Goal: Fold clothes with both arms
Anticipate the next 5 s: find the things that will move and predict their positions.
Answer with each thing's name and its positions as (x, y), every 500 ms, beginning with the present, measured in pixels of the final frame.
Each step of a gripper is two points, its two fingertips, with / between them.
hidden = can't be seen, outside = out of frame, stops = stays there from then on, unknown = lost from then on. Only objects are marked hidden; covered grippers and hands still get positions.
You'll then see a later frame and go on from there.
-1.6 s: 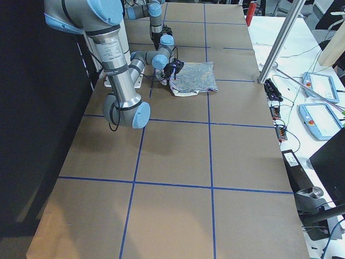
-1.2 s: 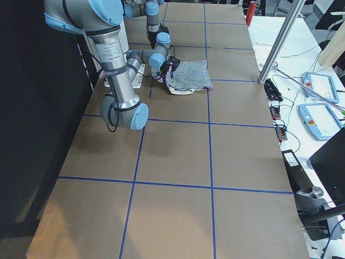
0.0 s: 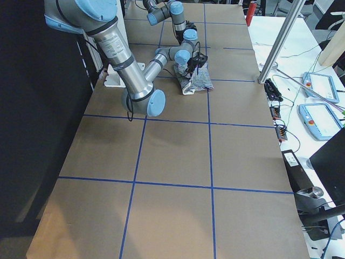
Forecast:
robot's left gripper: (184, 54)/(184, 54) (208, 52)/(210, 55) (208, 49)/(212, 54) (200, 57)/(207, 60) (194, 63)/(202, 66) (195, 69)/(203, 73) (195, 68)/(202, 72) (195, 68)/(201, 72) (193, 69)/(199, 72) (192, 69)/(197, 73) (192, 71)/(195, 73)
robot's right gripper: (191, 74)/(191, 75) (212, 78)/(209, 83) (218, 76)/(213, 85) (221, 80)/(218, 89) (221, 82)/(219, 92) (221, 84)/(219, 93) (220, 84)/(218, 94) (221, 87)/(218, 97) (222, 89)/(219, 100) stops

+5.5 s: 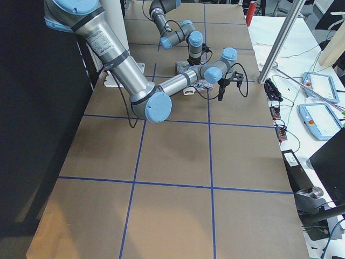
robot's left gripper: (195, 71)/(195, 71) (204, 66)/(204, 66) (212, 66)/(212, 66) (213, 64)/(220, 66) (208, 54)/(218, 59) (205, 42)/(212, 46) (205, 38)/(212, 43) (205, 37)/(213, 41) (205, 36)/(213, 41) (206, 35)/(213, 40) (206, 20)/(210, 26)
robot's right gripper: (222, 90)/(220, 100) (222, 90)/(220, 100) (222, 90)/(220, 100) (222, 90)/(220, 100) (218, 84)/(216, 95) (204, 75)/(204, 84) (202, 77)/(203, 84) (204, 80)/(206, 86) (214, 88)/(217, 94) (223, 88)/(227, 93) (226, 90)/(230, 98)

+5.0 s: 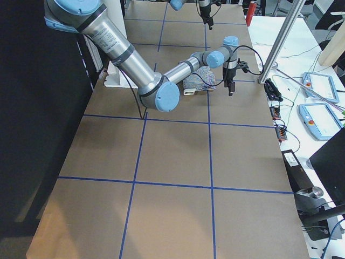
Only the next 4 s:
robot's left gripper: (206, 21)/(210, 27) outside/(209, 7) outside outside outside outside stops
robot's right gripper: (226, 89)/(230, 97) (222, 108)/(228, 120) (205, 145)/(212, 162) (193, 156)/(198, 174) (192, 167)/(196, 186) (196, 169)/(199, 189) (196, 165)/(198, 185) stops

